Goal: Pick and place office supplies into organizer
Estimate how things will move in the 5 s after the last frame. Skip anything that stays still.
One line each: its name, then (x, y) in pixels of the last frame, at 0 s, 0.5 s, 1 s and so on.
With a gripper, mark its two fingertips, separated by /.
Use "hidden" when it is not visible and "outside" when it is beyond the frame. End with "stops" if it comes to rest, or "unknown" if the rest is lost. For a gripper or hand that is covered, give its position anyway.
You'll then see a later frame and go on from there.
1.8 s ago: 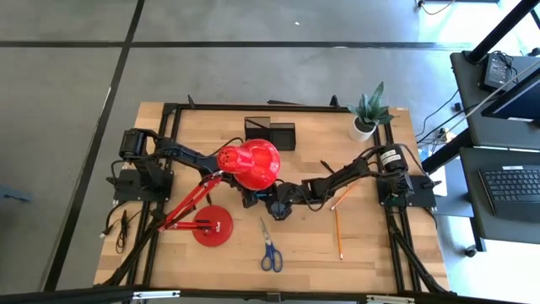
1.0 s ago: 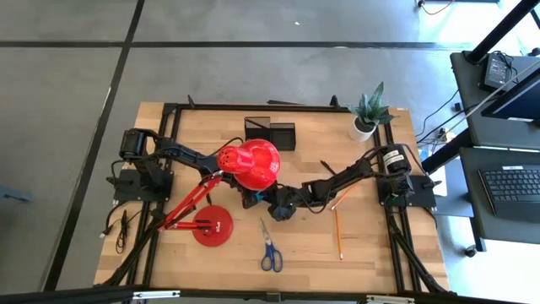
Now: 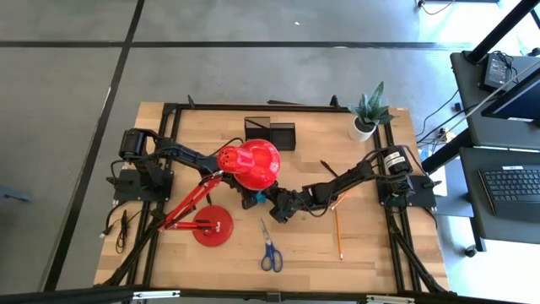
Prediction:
blue sticky note pad: (261, 194) (262, 194) (262, 196) (262, 196) (261, 196) (260, 197) (260, 197) (260, 197) (259, 196) (272, 182) (288, 156)
robot's left gripper: (255, 195)/(255, 195) (255, 196)/(255, 196) (255, 196)/(255, 196) (255, 196)/(255, 196) (254, 196)/(254, 196) (254, 196)/(254, 196) (254, 196)/(254, 196) (254, 196)/(254, 196) (254, 196)/(254, 196) (252, 190)/(252, 190) (253, 178)/(253, 178)
robot's right gripper: (270, 191)/(266, 188) (271, 187)/(267, 184) (269, 193)/(265, 190) (273, 193)/(270, 191) (268, 195)/(266, 192) (265, 200)/(263, 198) (264, 201)/(261, 198) (263, 201)/(261, 198) (264, 199)/(264, 198) (272, 190)/(272, 190) (290, 159)/(290, 159)

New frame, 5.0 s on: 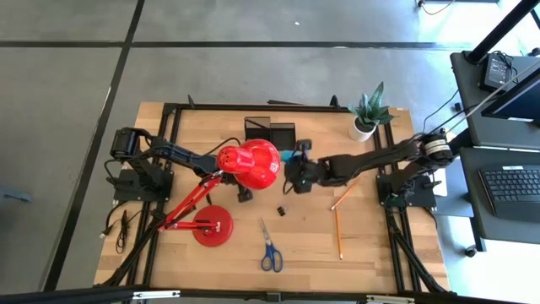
blue sticky note pad: (288, 156) (288, 133) (285, 132) (283, 130) (282, 129) (282, 128) (282, 128) (282, 130) hidden hidden hidden
robot's right gripper: (290, 159)/(290, 159) (291, 135)/(291, 135) (287, 134)/(287, 134) (287, 132)/(287, 132) (286, 132)/(286, 132) (285, 130)/(285, 130) (282, 130)/(283, 129) (282, 131)/(282, 129) (280, 134)/(280, 133) (279, 136)/(279, 135) (277, 138)/(278, 134)

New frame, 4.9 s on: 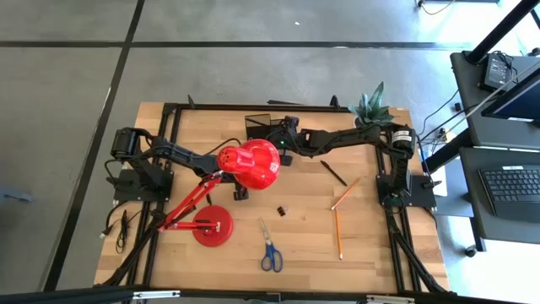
robot's left gripper: (250, 175)/(250, 175) (250, 175)/(250, 175) (249, 175)/(249, 175) (248, 175)/(248, 175) (247, 175)/(247, 176) (247, 175)/(247, 176) (247, 176)/(247, 176) (245, 176)/(245, 176) (245, 174)/(245, 174) (245, 173)/(247, 177) (258, 173)/(261, 179)
robot's right gripper: (277, 137)/(278, 135) (279, 133)/(281, 128) (276, 133)/(278, 128) (279, 135)/(281, 130) (281, 138)/(282, 134) (282, 142)/(283, 137) (279, 139)/(281, 134) (285, 136)/(287, 131) (296, 140)/(298, 135) (315, 156)/(316, 150) (320, 165)/(321, 159)

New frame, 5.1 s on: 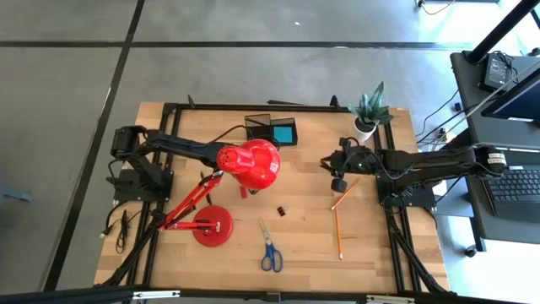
robot's left gripper: (253, 172)/(257, 177) (242, 184)/(247, 188) (240, 189)/(246, 193) (239, 192)/(246, 197) (239, 188)/(247, 192) (239, 193)/(247, 196) (236, 192)/(243, 197) stops

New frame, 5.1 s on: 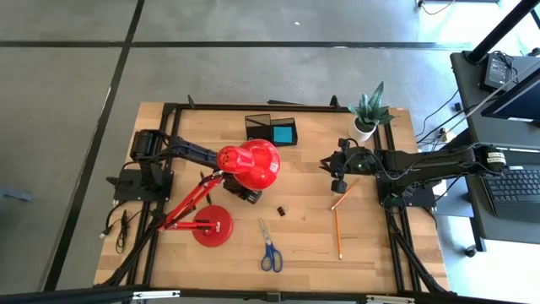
robot's left gripper: (237, 191)/(243, 194) (236, 191)/(240, 194) (238, 190)/(240, 192) (246, 167)/(249, 169) (256, 147)/(259, 149) (256, 137)/(258, 140) (255, 134)/(257, 137) (255, 135)/(257, 139) (255, 135)/(257, 141) (264, 145)/(267, 150) (281, 185)/(281, 191)
robot's right gripper: (320, 167)/(321, 161) (320, 167)/(320, 161) (320, 167)/(320, 161) (319, 166)/(320, 161) (318, 166)/(319, 160) (318, 166)/(319, 160) (318, 165)/(319, 160) (318, 166)/(319, 160) (318, 166)/(319, 160) (317, 171)/(317, 166) (316, 177)/(316, 172)

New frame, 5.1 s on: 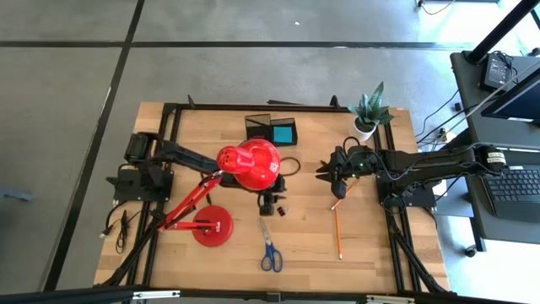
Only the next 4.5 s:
black binder clip: (282, 210) (282, 210) (282, 210) (282, 210) (282, 210) (282, 210) (282, 210) (281, 197) hidden hidden
robot's left gripper: (286, 189)/(286, 196) (288, 202)/(286, 211) (286, 205)/(285, 213) (287, 205)/(286, 212) (287, 205)/(286, 212) (287, 206)/(286, 211) (286, 208)/(285, 210) (286, 201)/(286, 201) (276, 166)/(276, 166) (268, 141)/(268, 141)

